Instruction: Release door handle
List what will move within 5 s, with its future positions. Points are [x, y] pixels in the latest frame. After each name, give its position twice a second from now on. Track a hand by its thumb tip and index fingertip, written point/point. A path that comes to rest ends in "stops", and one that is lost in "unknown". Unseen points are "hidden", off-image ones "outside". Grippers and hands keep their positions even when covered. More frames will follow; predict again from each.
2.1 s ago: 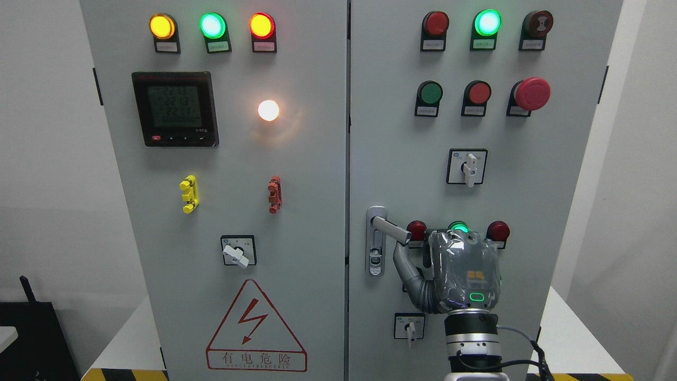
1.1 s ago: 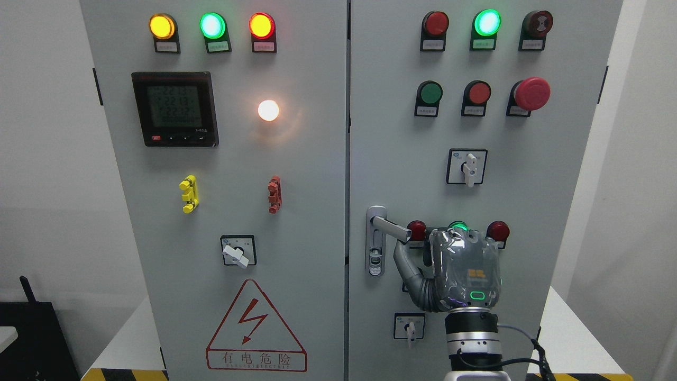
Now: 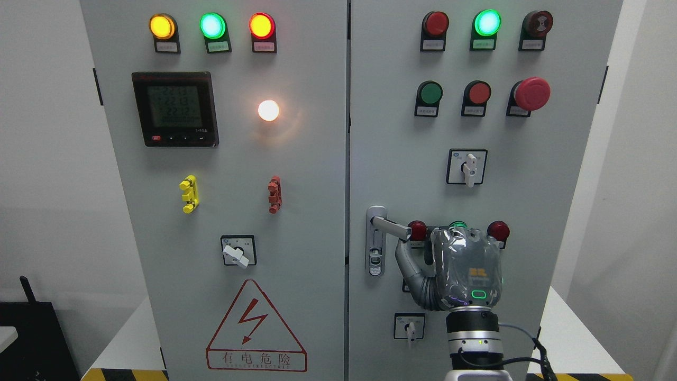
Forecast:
robot hand: [401, 242]/[431, 235] [401, 244]/[430, 239] [401, 250]/[428, 247] [396, 273]/[424, 274] [395, 303]/[424, 308] [405, 323]/[434, 333] [404, 322]/[431, 325] [411, 322]/[433, 310] [422, 318]/[439, 299] [433, 312]/[445, 288] [441, 306]/[450, 279]

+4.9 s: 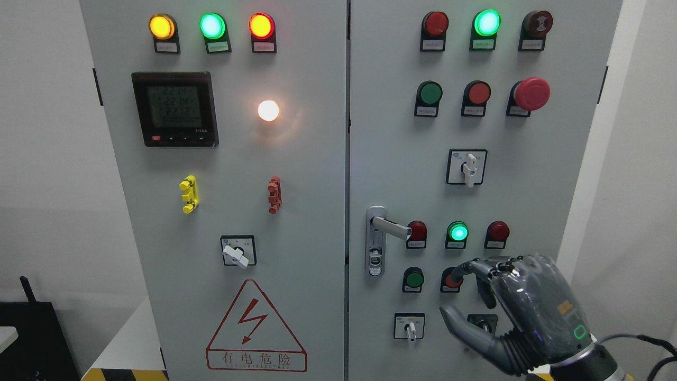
robot hand: [442, 308]/[451, 279] [435, 300]/[445, 275] [430, 268]/[442, 246] [427, 262]/[441, 245] [423, 244]/[439, 229] [405, 248]/[421, 232] [397, 249]/[413, 235] [401, 245]/[418, 235] [405, 241]/[423, 233] [409, 237]/[427, 231] [414, 233]/[430, 229]

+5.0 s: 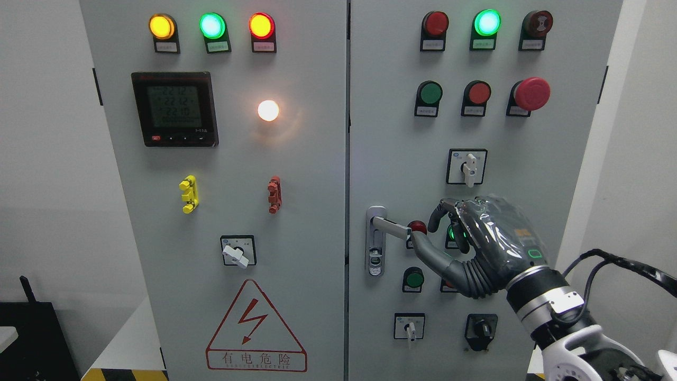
robot hand: [414, 233]/[431, 229] [414, 223]/[433, 221] [410, 222]/[427, 219] [406, 221]/[421, 217] [404, 220]/[419, 217] [402, 220]/[418, 218] [403, 221]/[418, 218] [403, 220]/[419, 218] [401, 219]/[417, 217] [400, 220]/[415, 218] [396, 221]/[410, 220]

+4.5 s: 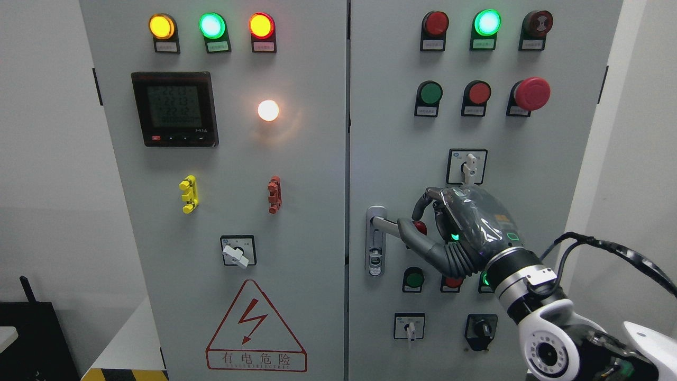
robot hand: [400, 220]/[415, 218] [396, 221]/[410, 220] [395, 222]/[409, 222] [395, 222]/[409, 222] [393, 223]/[408, 223] [391, 225]/[406, 224] [389, 225]/[404, 225] [388, 226]/[403, 225] stops

